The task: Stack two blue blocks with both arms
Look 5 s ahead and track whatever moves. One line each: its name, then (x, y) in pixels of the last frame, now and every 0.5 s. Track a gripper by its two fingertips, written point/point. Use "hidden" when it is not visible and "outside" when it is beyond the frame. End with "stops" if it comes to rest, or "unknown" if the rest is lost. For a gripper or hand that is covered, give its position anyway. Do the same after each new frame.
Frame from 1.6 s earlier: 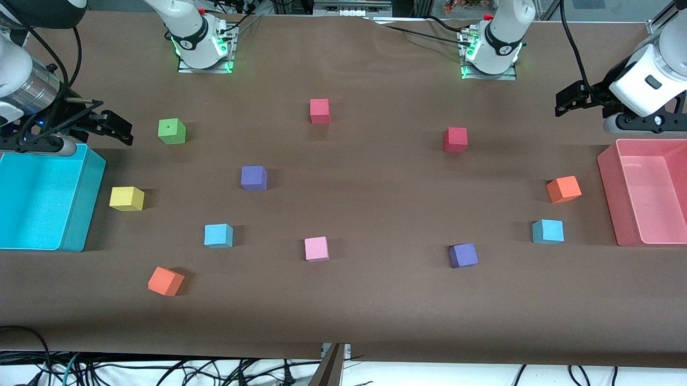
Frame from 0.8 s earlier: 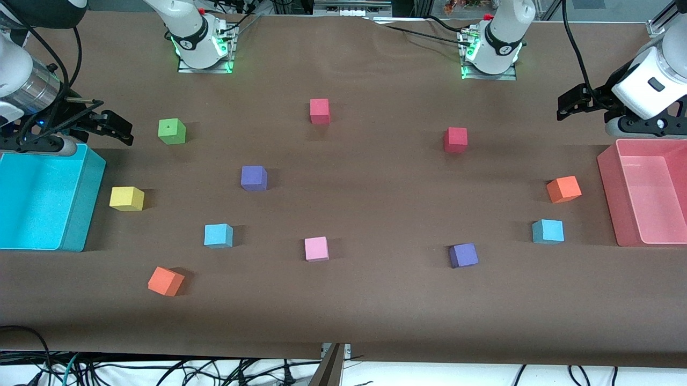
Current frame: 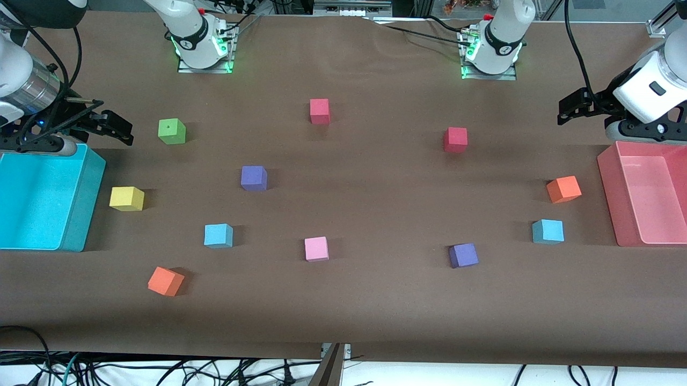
light blue block: (218, 236) (218, 236) (218, 236) (218, 236) (218, 236) (218, 236) (218, 236) (226, 226) (277, 191) (315, 180) (322, 176)
robot's left gripper: (560, 120)/(603, 124) (561, 121)/(605, 124) (562, 121)/(606, 124) (563, 121)/(606, 125) (562, 122)/(605, 125) (561, 123)/(603, 126) (559, 124)/(602, 127) (559, 124)/(602, 127) (561, 127)/(603, 129) (566, 144)/(607, 145) (559, 177)/(595, 177)
robot's right gripper: (89, 140)/(129, 142) (89, 140)/(130, 142) (89, 140)/(130, 142) (125, 162)/(163, 162) (171, 224)/(203, 224) (196, 240)/(224, 239) (206, 241)/(230, 240) (204, 234)/(223, 233) (260, 190)/(280, 191) (307, 177)/(326, 178) (313, 180)/(335, 180)

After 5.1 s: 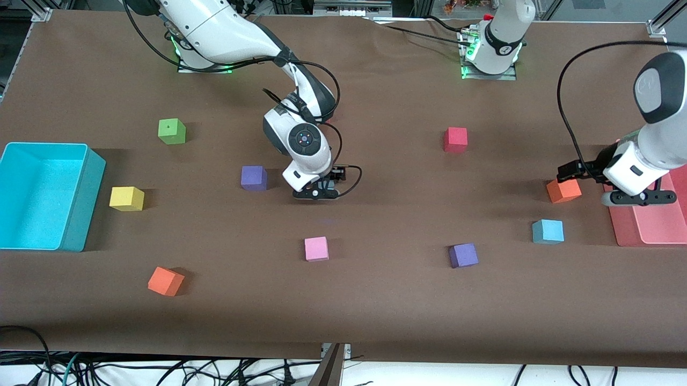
light blue block: (547, 232) (547, 232) (547, 232) (549, 229) (552, 225) (555, 222) (494, 202) (414, 178) (351, 163) (326, 162) (324, 167)
robot's left gripper: (560, 180)/(595, 180) (547, 215)/(579, 215) (539, 222)/(570, 224) (534, 225)/(563, 227) (535, 226)/(557, 228) (547, 221)/(565, 222) (495, 190)/(513, 189) (406, 167)/(424, 164) (339, 155)/(356, 152) (317, 158)/(333, 155) (315, 164)/(331, 161)
robot's right gripper: (312, 180)/(336, 180) (307, 174)/(338, 174) (280, 143)/(313, 136) (271, 152)/(298, 137) (279, 160)/(300, 140) (291, 167)/(309, 146) (299, 170)/(315, 148) stops

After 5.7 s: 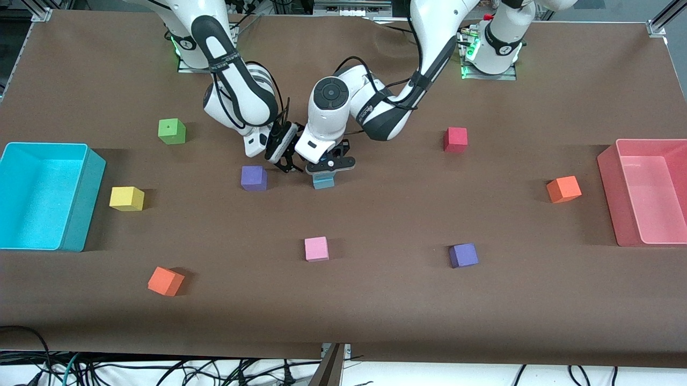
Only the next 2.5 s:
robot's left gripper: (312, 161)/(329, 158) (307, 161)/(336, 158) (329, 178)/(359, 170) (412, 178)/(446, 167) (523, 144)/(563, 140) (560, 139)/(601, 137)
robot's right gripper: (303, 169)/(318, 147) (303, 170)/(317, 147) (295, 170)/(311, 148) (290, 156)/(308, 136) (288, 143)/(302, 125) (234, 143)/(253, 125)

